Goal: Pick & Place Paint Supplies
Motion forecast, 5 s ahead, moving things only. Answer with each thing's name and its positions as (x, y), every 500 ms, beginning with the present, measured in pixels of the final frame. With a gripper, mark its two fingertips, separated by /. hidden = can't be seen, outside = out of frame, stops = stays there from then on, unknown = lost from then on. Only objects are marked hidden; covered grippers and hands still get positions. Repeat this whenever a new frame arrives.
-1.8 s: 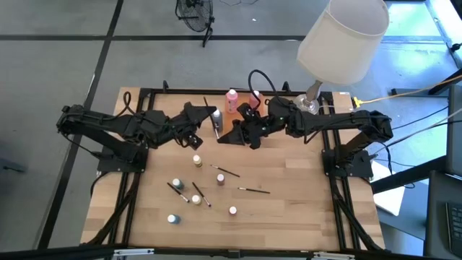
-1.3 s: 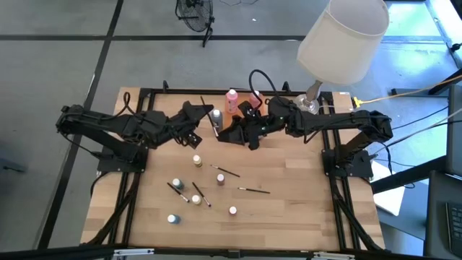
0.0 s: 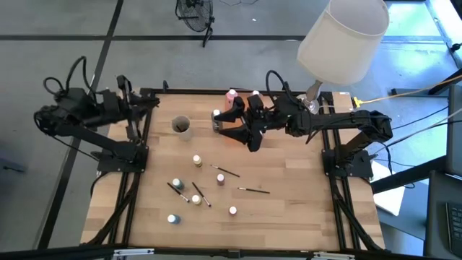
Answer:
thin black paintbrush: (154, 103) (161, 109) (168, 114) (173, 117) (175, 119) (178, 120) (179, 123) (180, 126) stops
robot's left gripper: (161, 100)/(161, 101) (167, 107)/(167, 108) (178, 115)/(178, 115) (180, 117)/(180, 117) (182, 117)/(182, 117) (184, 120)/(184, 121) (184, 120)/(185, 121) (182, 116)/(185, 120) (180, 109)/(183, 113) (177, 107)/(177, 110) (165, 122)/(161, 128)
robot's right gripper: (219, 132)/(214, 118) (219, 136)/(214, 123) (219, 140)/(214, 128) (220, 144)/(214, 132) (220, 145)/(214, 133) (220, 145)/(214, 133) (220, 145)/(214, 133) (219, 146)/(214, 134) (220, 147)/(214, 135) stops

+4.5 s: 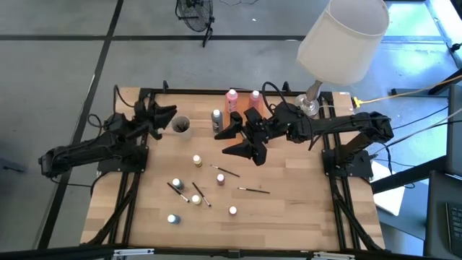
robot's left gripper: (177, 107)/(177, 110) (165, 122)/(161, 128) (156, 122)/(149, 129) (147, 111)/(130, 122) (160, 133)/(138, 143) (172, 145)/(160, 164) (175, 172)/(169, 191) (171, 179)/(171, 195) (167, 186)/(167, 201) (168, 178)/(165, 192) (174, 174)/(172, 188)
robot's right gripper: (222, 151)/(215, 138) (223, 149)/(215, 136) (224, 163)/(216, 149) (230, 181)/(219, 167) (236, 198)/(223, 184) (241, 202)/(227, 189) (244, 206)/(229, 193) (250, 213)/(234, 201) (261, 232)/(243, 221) (265, 232)/(247, 221) (260, 219)/(243, 208)

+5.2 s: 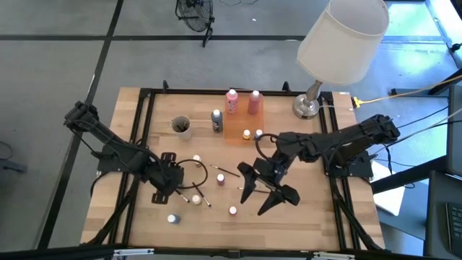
robot's right gripper: (257, 215)/(241, 203) (254, 207)/(238, 195) (253, 203)/(237, 192) stops

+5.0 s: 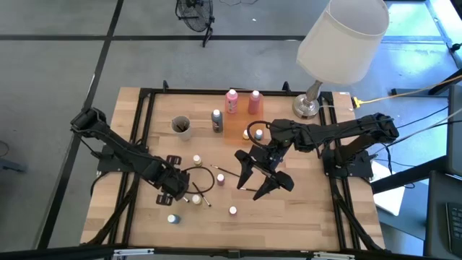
robot's left gripper: (178, 180)/(176, 186) (175, 175)/(174, 181) (174, 167)/(173, 174) (184, 150)/(183, 157) (203, 141)/(201, 147) (220, 127)/(217, 132) (228, 126)/(224, 130) (232, 122)/(228, 126) (233, 125)/(229, 129) stops
robot's right gripper: (253, 200)/(238, 189) (253, 199)/(238, 189) (253, 199)/(237, 189) (257, 200)/(240, 189) (259, 199)/(243, 188) (261, 191)/(248, 177) (263, 189)/(252, 174) (261, 185)/(252, 170) (259, 182)/(250, 167) stops

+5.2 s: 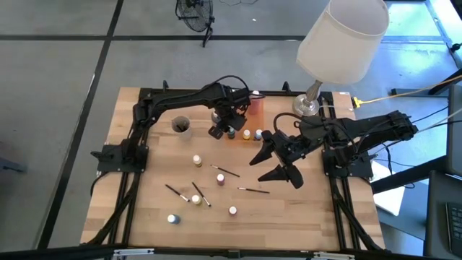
robot's right gripper: (258, 180)/(250, 165) (258, 180)/(250, 165) (257, 180)/(250, 165) (257, 180)/(250, 165) (257, 180)/(250, 165) (257, 180)/(250, 165) (258, 181)/(250, 165) (258, 180)/(250, 165) (254, 174)/(248, 159) (252, 167)/(246, 152) (252, 166)/(247, 152)

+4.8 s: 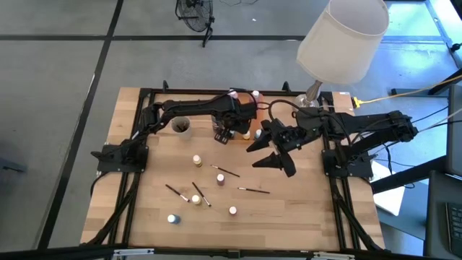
robot's left gripper: (234, 122)/(228, 132) (234, 119)/(229, 130) (234, 114)/(228, 124) (221, 110)/(216, 120) (217, 98)/(215, 108) (218, 102)/(217, 112) (217, 103)/(216, 113) (217, 107)/(217, 117) stops
robot's right gripper: (252, 166)/(246, 151) (252, 166)/(246, 151) (252, 166)/(246, 151) (252, 166)/(245, 151) (252, 165)/(245, 149) (246, 165)/(241, 150) (255, 174)/(247, 159) (257, 178)/(249, 163) stops

